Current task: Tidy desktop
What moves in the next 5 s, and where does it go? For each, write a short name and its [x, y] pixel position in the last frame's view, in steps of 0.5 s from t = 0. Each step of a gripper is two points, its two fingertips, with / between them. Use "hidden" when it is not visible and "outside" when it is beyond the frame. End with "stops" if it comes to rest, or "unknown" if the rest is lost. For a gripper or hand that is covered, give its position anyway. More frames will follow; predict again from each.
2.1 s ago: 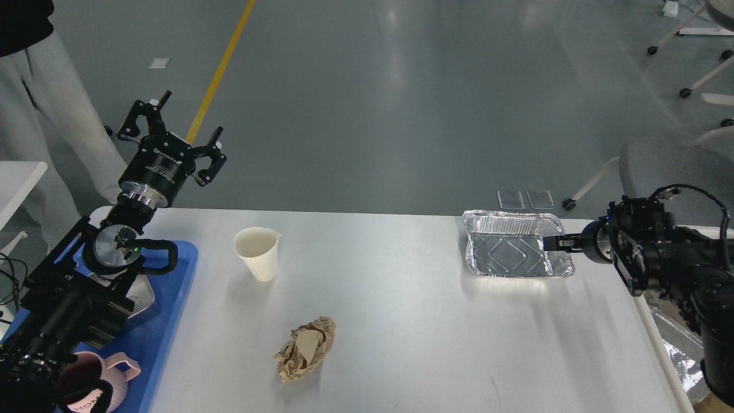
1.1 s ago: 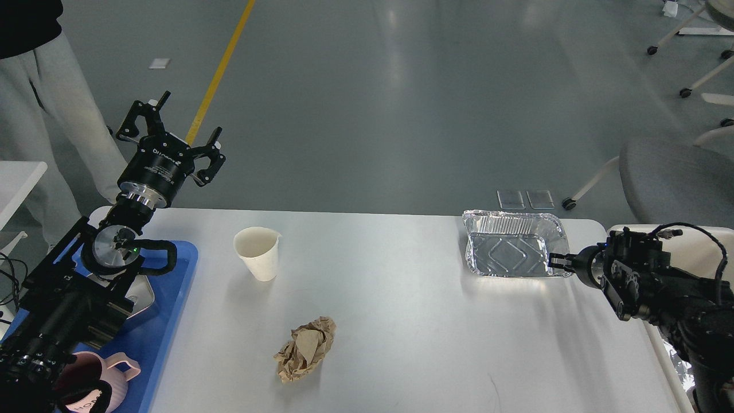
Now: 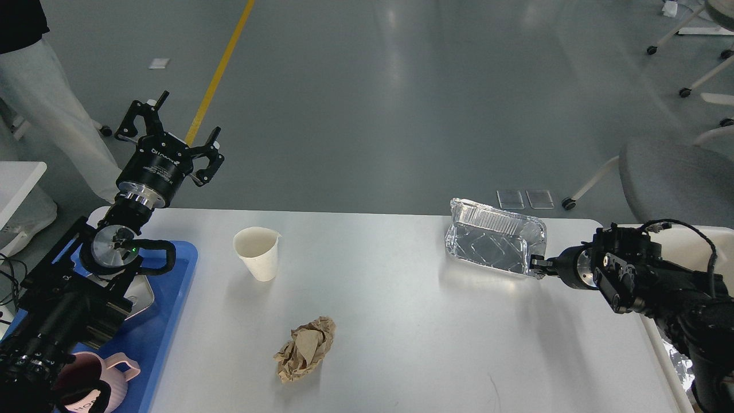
aluminium foil tray: [495, 237] [509, 221] [519, 213] [575, 195] [634, 137] [610, 137] [549, 142] [457, 206] [448, 240] [464, 229] [467, 224]
robot's left gripper: [173, 95]/[218, 127] [173, 96]/[218, 129] [182, 101]/[224, 135] [180, 102]/[221, 136] [182, 108]/[221, 143] [171, 115]/[211, 150] [176, 118]/[213, 154] [183, 121]/[219, 157] [186, 126]/[220, 163] [190, 130]/[222, 167] [198, 134]/[228, 172]
robot's right gripper: [535, 268]/[535, 268] [539, 259]/[539, 259] [558, 247]/[558, 247] [625, 227]/[625, 227] [692, 168]/[692, 168] [663, 180]/[663, 180] [586, 167]/[586, 167] [501, 220]/[501, 220] [505, 237]/[505, 237] [519, 244]/[519, 244] [520, 247]/[520, 247]

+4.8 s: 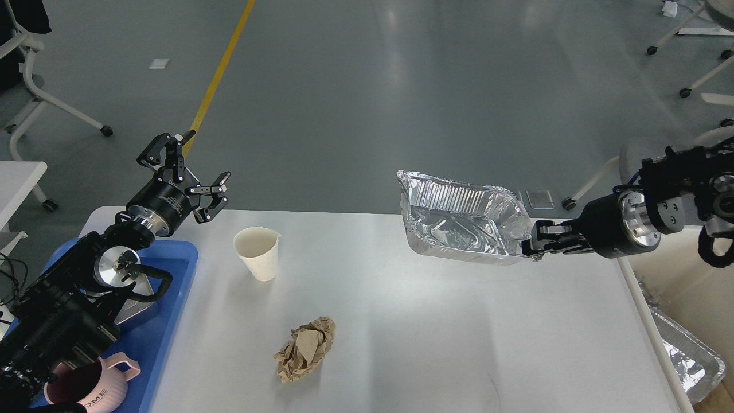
aluminium foil tray: [466, 219] [468, 229] [470, 238] [471, 240] [469, 253] [468, 255] [466, 257] [468, 263] [473, 272] [475, 276] [476, 279]
robot's left gripper: [196, 134]/[227, 171] [196, 134]/[226, 171] [195, 142]/[218, 181] [194, 127]/[212, 168] [170, 140]/[164, 179] [102, 175]/[65, 197] [73, 149]/[31, 165] [151, 189]/[107, 195] [228, 229]/[192, 234] [254, 242]/[229, 247] [250, 263]/[250, 263]
robot's right gripper: [519, 246]/[519, 246] [518, 267]/[518, 267] [524, 263]/[524, 263] [523, 264]/[523, 264] [522, 277]/[522, 277] [520, 281]/[520, 281] [518, 282]/[518, 282] [520, 287]/[520, 287] [525, 296]/[525, 296] [526, 300]/[526, 300] [528, 304]/[528, 304]

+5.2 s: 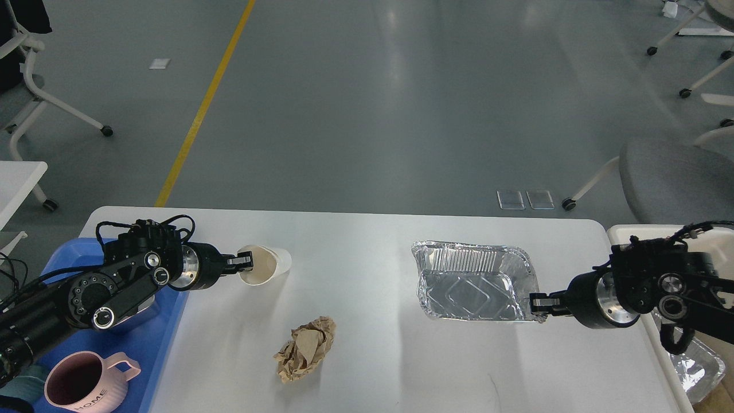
aluminium foil tray: [477, 281] [477, 282] [477, 282] [473, 278] [470, 277] stops
white paper cup: [264, 264] [220, 244] [109, 113] [250, 100] [420, 208] [469, 255] [482, 255] [481, 256] [480, 257] [480, 261] [491, 257]
robot's left gripper: [248, 263]/[248, 263] [200, 240]/[200, 240] [83, 93]/[83, 93] [257, 109]/[257, 109] [415, 216]/[414, 216] [460, 254]/[457, 255] [472, 252]/[456, 257] [481, 239]/[444, 252] [478, 239]/[443, 252] [452, 271]/[452, 271] [465, 243]/[428, 252]
robot's right gripper: [529, 305]/[529, 305] [529, 306]/[529, 306] [528, 306]/[528, 306] [524, 303]/[524, 303] [520, 299]/[520, 299] stops

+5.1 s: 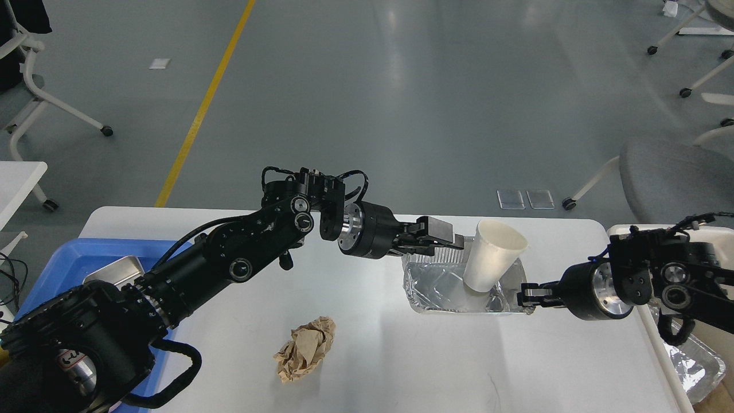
crumpled brown paper: [305, 349] [305, 349] [305, 349] [305, 349] [305, 349] [305, 349] [305, 349] [306, 349] [310, 355] [309, 362] [284, 344]
robot's left gripper: [465, 238]/[428, 247] [437, 208]/[401, 216] [301, 177]/[269, 182] [98, 81]/[63, 100] [26, 60]/outside [68, 161]/[27, 180] [208, 271]/[172, 282] [296, 334]/[263, 336] [315, 337]/[302, 338] [308, 354]/[308, 354] [283, 335]/[283, 335]

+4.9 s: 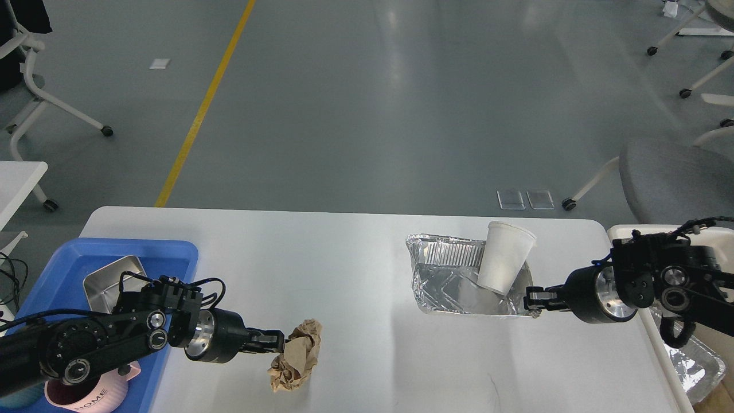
aluminium foil tray: [471, 275] [470, 274] [470, 274] [469, 274] [468, 274] [464, 275] [466, 275] [477, 267] [533, 211] [590, 155] [667, 183]
white paper cup: [505, 257] [505, 255] [503, 255] [503, 255] [503, 256] [496, 257] [501, 255] [514, 247] [580, 202] [645, 156] hidden
crumpled brown paper: [296, 357] [209, 263] [172, 182] [181, 131] [347, 191] [452, 235] [451, 253] [461, 255] [525, 199] [588, 143] [668, 173]
robot's left gripper: [289, 343]/[289, 343] [202, 248]/[202, 248] [113, 139]/[113, 139] [190, 105]/[190, 105] [355, 191]/[355, 191] [453, 226]/[451, 227] [469, 231]/[445, 237] [474, 215]/[439, 227] [446, 129]/[423, 162] [303, 31]/[310, 78] [224, 41]/[249, 86]
robot's right gripper: [522, 301]/[522, 301] [521, 299]/[521, 299] [520, 300]/[520, 300] [519, 300]/[519, 300] [520, 300]/[520, 300] [514, 301]/[514, 301] [517, 299]/[517, 299] [517, 299]/[517, 299] [538, 268]/[538, 268] [617, 199]/[617, 199] outside

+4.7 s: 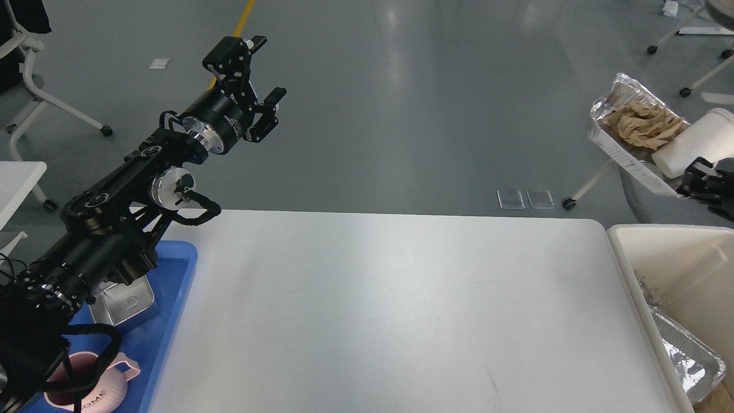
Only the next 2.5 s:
aluminium foil tray: [641, 135] [689, 224] [733, 310] [722, 327] [700, 336] [684, 343]
white paper cup: [700, 143] hidden hidden hidden hidden [713, 399]
crumpled brown paper: [643, 125] [690, 214] [733, 299] [722, 319] [698, 337] [680, 350]
robot's left gripper: [263, 40]/[281, 87] [200, 49]/[229, 93] [170, 52]/[204, 93] [166, 59]/[201, 99] [169, 57]/[203, 99] [166, 48]/[207, 87]
robot's right gripper: [680, 187]/[680, 187] outside outside outside outside [683, 157]/[678, 202]

